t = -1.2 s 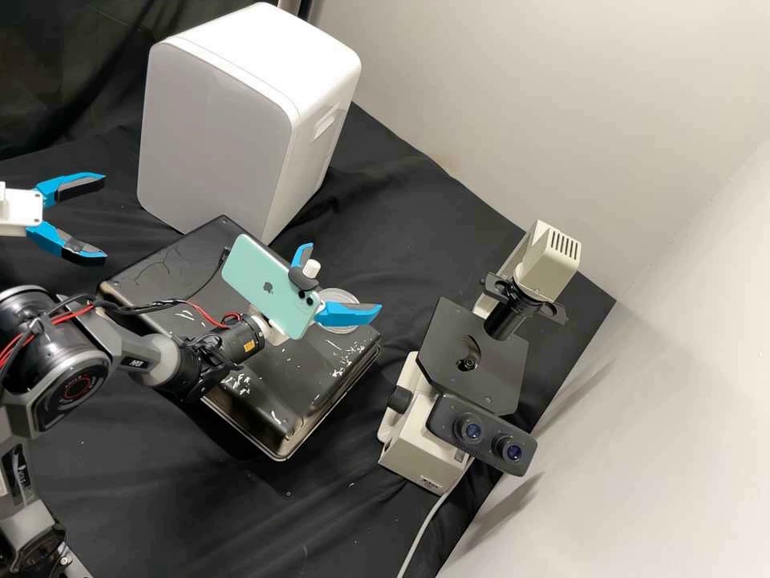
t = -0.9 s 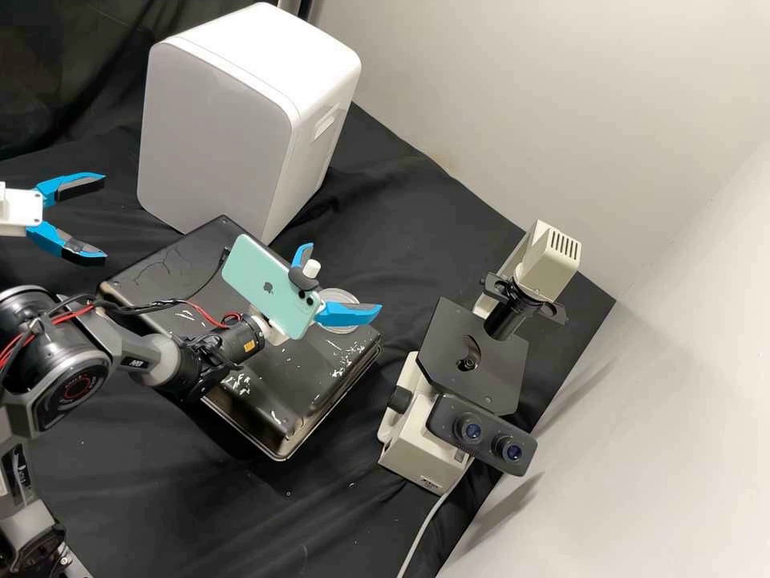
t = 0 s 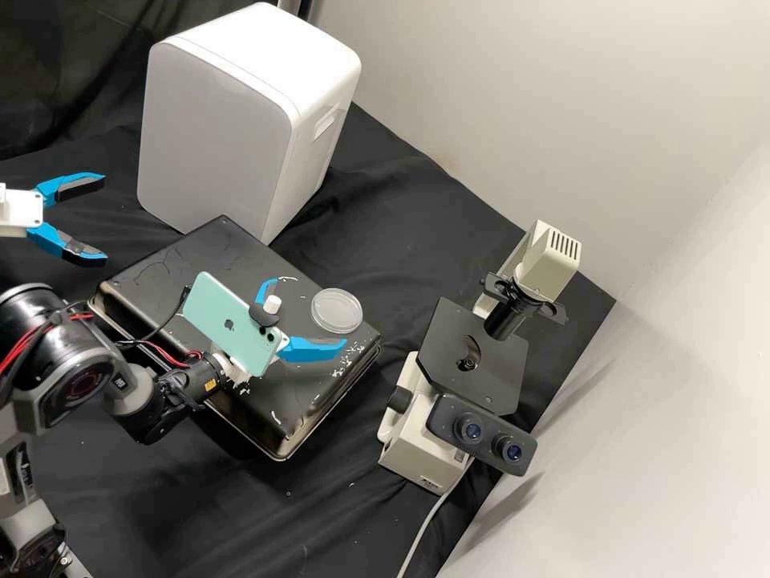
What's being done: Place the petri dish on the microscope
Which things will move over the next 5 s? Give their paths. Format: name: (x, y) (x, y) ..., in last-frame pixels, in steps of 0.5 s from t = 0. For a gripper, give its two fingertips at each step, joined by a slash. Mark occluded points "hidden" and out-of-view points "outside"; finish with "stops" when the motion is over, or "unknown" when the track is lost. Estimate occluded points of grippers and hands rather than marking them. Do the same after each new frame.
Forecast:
right gripper: (278, 278)/(348, 341) (297, 292)/(362, 355) (312, 280)/(376, 339) (307, 275)/(373, 331) (305, 275)/(370, 333) (309, 273)/(373, 333) (314, 271)/(377, 330) (319, 273)/(378, 327) (326, 276)/(377, 325) (332, 280)/(376, 324) (333, 280)/(378, 325)

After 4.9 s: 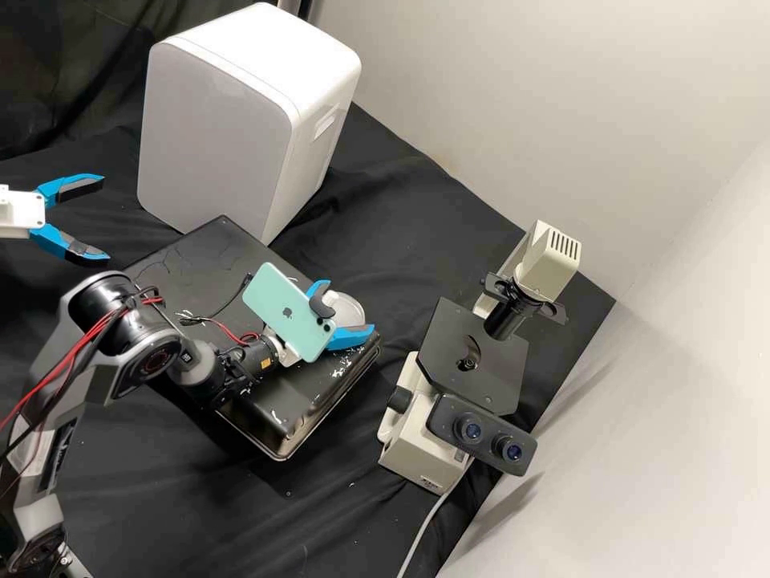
clear petri dish: (340, 313) (353, 311) (373, 307) (391, 313) (414, 331) (431, 336) (445, 327) (453, 327) (456, 333) (458, 338) (458, 338)
right gripper: (331, 281)/(375, 325) (346, 276)/(390, 325) (366, 271)/(410, 324) (385, 277)/(428, 330) (410, 295)/(450, 348) (427, 301)/(467, 353) (439, 292)/(481, 340) (446, 293)/(487, 338) (448, 298)/(491, 345) (450, 302)/(493, 350) (450, 302)/(493, 352)

